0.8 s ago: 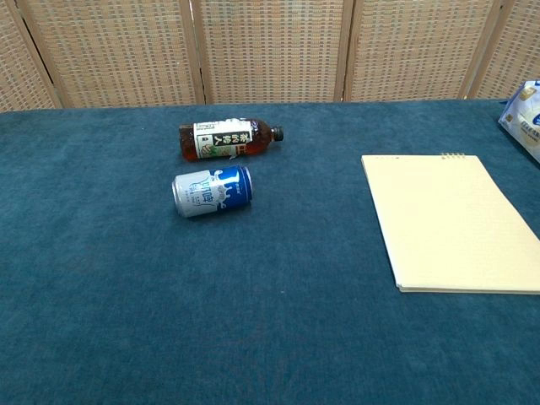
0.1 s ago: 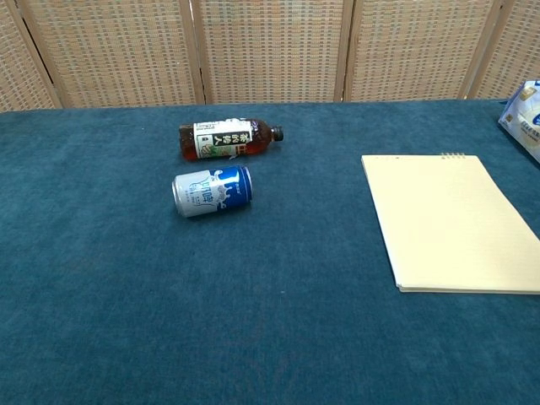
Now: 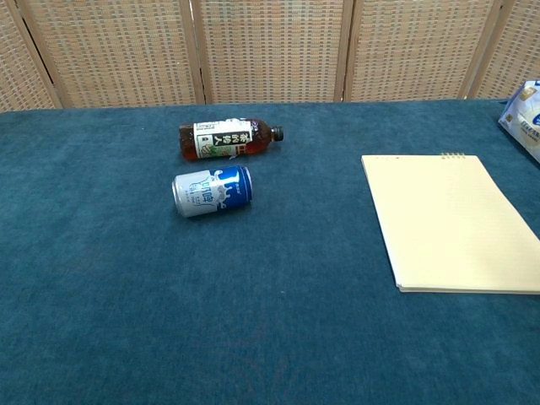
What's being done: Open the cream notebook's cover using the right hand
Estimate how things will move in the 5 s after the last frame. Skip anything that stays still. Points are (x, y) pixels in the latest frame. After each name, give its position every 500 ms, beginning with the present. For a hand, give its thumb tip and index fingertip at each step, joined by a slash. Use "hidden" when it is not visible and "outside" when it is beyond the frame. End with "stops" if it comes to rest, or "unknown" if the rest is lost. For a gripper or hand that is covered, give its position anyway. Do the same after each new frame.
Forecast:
cream spiral notebook: (456, 224) (456, 224) (456, 224) (456, 224) (453, 220) (441, 208) (437, 204) (438, 204) (440, 206) (439, 236) (442, 274)
right robot hand: outside outside (538, 290)/(473, 229) (537, 293)/(473, 231) (533, 287)/(471, 225) (511, 245)/(463, 188) (481, 220)/(435, 162) (469, 216)/(449, 194) (476, 206)/(463, 192) (500, 227)/(484, 212) (525, 258)/(515, 243)

